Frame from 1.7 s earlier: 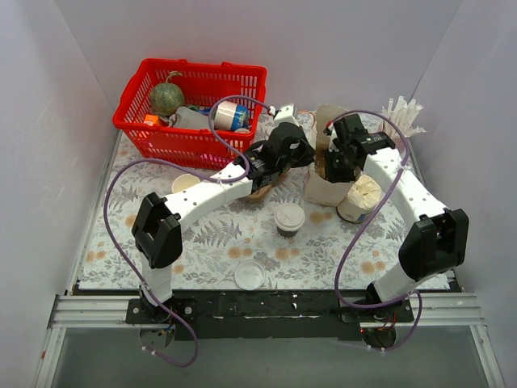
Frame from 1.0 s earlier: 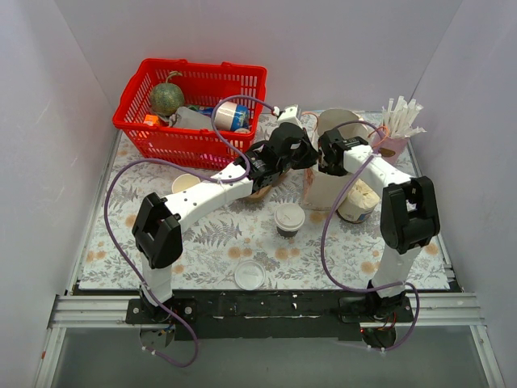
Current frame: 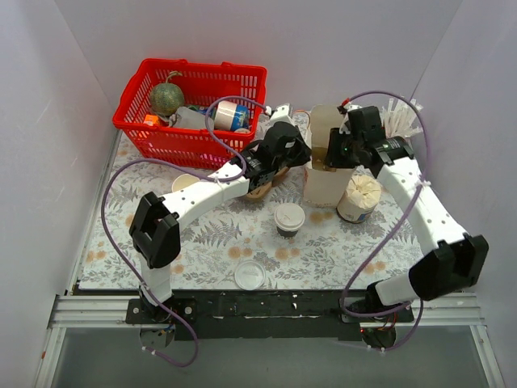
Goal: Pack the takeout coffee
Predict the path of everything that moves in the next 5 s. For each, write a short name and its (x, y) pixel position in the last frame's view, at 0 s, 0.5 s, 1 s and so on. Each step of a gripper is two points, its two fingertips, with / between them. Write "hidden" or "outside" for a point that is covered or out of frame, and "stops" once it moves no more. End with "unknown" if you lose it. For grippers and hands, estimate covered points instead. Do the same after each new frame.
paper bag with orange handles: (328, 158) (329, 151) (325, 154) (321, 169) (325, 172) (319, 169) (317, 166) stops
brown cardboard cup carrier: (325, 164) (324, 162) (319, 161) (319, 173) (323, 180) (318, 177) stops
robot's left gripper: (309, 151)/(310, 151) (313, 154)/(315, 154) (302, 136)/(303, 136) (312, 154)/(313, 154) (306, 157)/(307, 158) (306, 150)/(312, 154) (285, 130)/(312, 137) (226, 169)/(256, 167) (208, 209)/(236, 199) stops
robot's right gripper: (325, 162)/(331, 162) (322, 138)/(343, 131) (324, 143)/(346, 138) (330, 139)/(354, 136) (354, 129)/(382, 126) (351, 130)/(380, 129) (334, 134)/(360, 122) (267, 198)/(278, 180) (273, 223)/(284, 212) (273, 226)/(281, 218) (276, 227)/(282, 221)

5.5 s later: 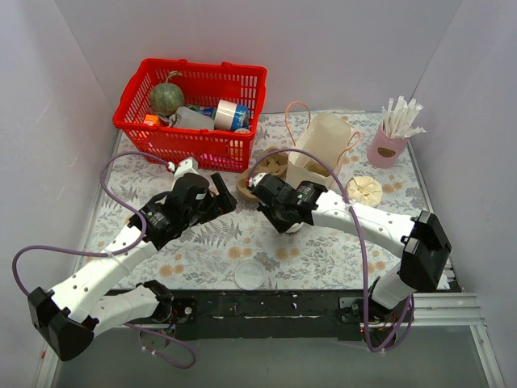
black coffee cup with white lid: (289, 219) (290, 219) (278, 171) hidden (326, 129) (328, 134) (328, 143) (330, 152) (330, 157) stops
robot's left gripper: (208, 211)/(235, 200) (209, 209)/(236, 198) (214, 202)/(241, 192) (218, 195)/(245, 187) (224, 193)/(252, 187) (228, 193)/(256, 189) (230, 194)/(258, 191) stops
robot's right gripper: (280, 224)/(280, 224) (281, 225)/(281, 225) (272, 187)/(272, 187) (292, 145)/(292, 145) (323, 131)/(323, 131) (326, 132)/(326, 132) (323, 141)/(323, 141) (325, 151)/(325, 151) (325, 156)/(325, 156) (324, 160)/(324, 160) (323, 161)/(323, 160)

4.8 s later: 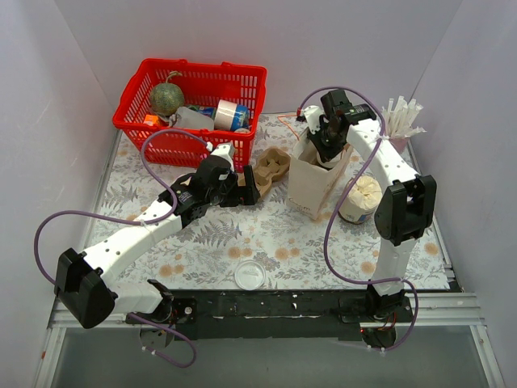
paper bag with orange handles: (318, 171) (319, 171) (320, 171) (323, 165) stops
robot's right gripper: (323, 160)/(323, 160) (323, 161)/(326, 159) (324, 155)/(330, 151) (324, 133)/(341, 123) (336, 100)/(362, 89) (325, 113)/(348, 103) (329, 117)/(344, 110) (326, 142)/(336, 138) (327, 155)/(336, 152) (326, 155)/(335, 153) (322, 158)/(337, 151)

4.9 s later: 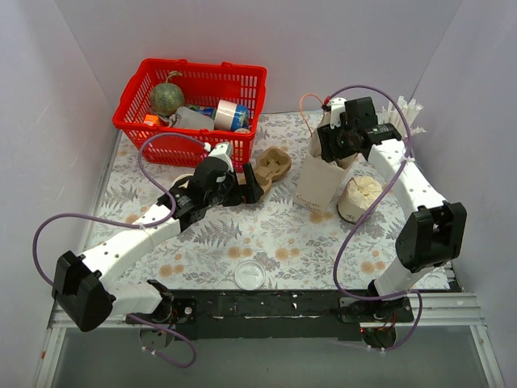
paper bag with orange handles: (325, 162) (325, 163) (325, 165) (324, 170) (322, 176) (320, 180) (318, 184) stops
robot's left gripper: (236, 194)/(263, 191) (258, 157)/(285, 152) (296, 146)/(322, 143) (320, 152)/(324, 153) (315, 163)/(316, 164) (316, 165)/(317, 166) (315, 170)/(316, 171) stops
robot's right gripper: (323, 156)/(338, 150) (323, 161)/(339, 152) (326, 155)/(343, 148) (329, 153)/(347, 148) (328, 159)/(345, 153) (325, 172)/(341, 165) (319, 178)/(333, 171) (316, 178)/(329, 173) (317, 178)/(326, 175) (321, 177)/(321, 177) (323, 178)/(323, 178)

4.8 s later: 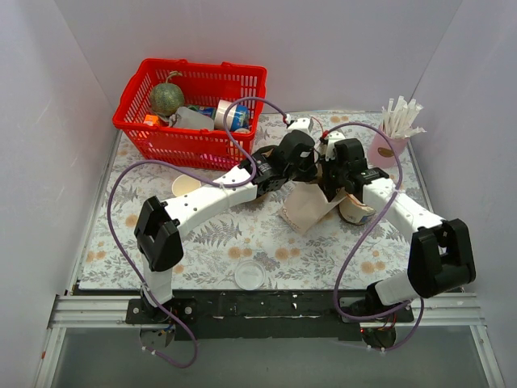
paper bag with orange handles: (316, 188) (317, 186) (319, 184) (320, 182) (321, 179) (328, 160) (331, 169) (332, 178) (340, 179) (329, 183) (325, 185)
black coffee cup with white lid: hidden (320, 191) (321, 189) (323, 187) (323, 184) (327, 161) hidden hidden hidden hidden hidden
robot's left gripper: (314, 170)/(315, 170) (313, 169)/(314, 169) (308, 168)/(309, 168) (303, 170)/(305, 170) (301, 170)/(302, 170) (310, 150)/(311, 151) (322, 165)/(323, 165) (325, 165)/(327, 166) (330, 169)/(331, 170) (326, 172)/(327, 173) (319, 179)/(320, 179)
robot's right gripper: (323, 180)/(323, 180) (324, 182)/(324, 182) (327, 179)/(327, 179) (330, 173)/(330, 173) (335, 167)/(335, 167) (332, 160)/(343, 156) (340, 159)/(357, 157) (329, 177)/(344, 173) (325, 186)/(342, 181) (319, 185)/(339, 176) (308, 192)/(326, 179)

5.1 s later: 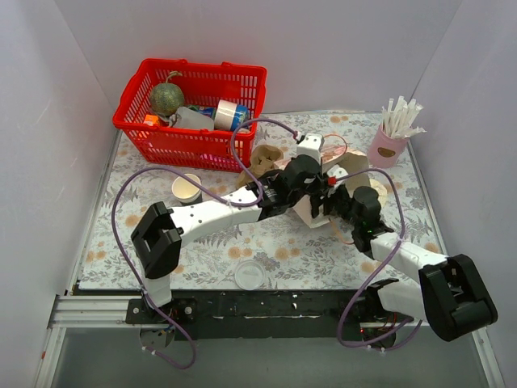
paper bag with orange handles: (325, 185) (327, 186) (328, 180) (317, 191) (314, 193) (315, 193) (323, 191) (324, 191) (321, 193) (324, 189) (326, 185)
robot's left gripper: (320, 177)/(322, 177) (318, 176)/(319, 176) (316, 171)/(317, 171) (317, 184)/(318, 184) (312, 187)/(313, 187) (304, 189)/(305, 189) (313, 175)/(314, 174) (314, 183)/(315, 183) (313, 185)/(314, 184) (313, 185)/(314, 184) (311, 190)/(312, 190)
robot's right gripper: (301, 195)/(318, 181) (300, 186)/(316, 177) (307, 182)/(316, 179) (328, 186)/(328, 186) (308, 189)/(318, 185) (301, 193)/(319, 185) (308, 193)/(327, 188) (296, 202)/(314, 188) (300, 195)/(321, 185) (316, 193)/(335, 189) (329, 189)/(344, 188)

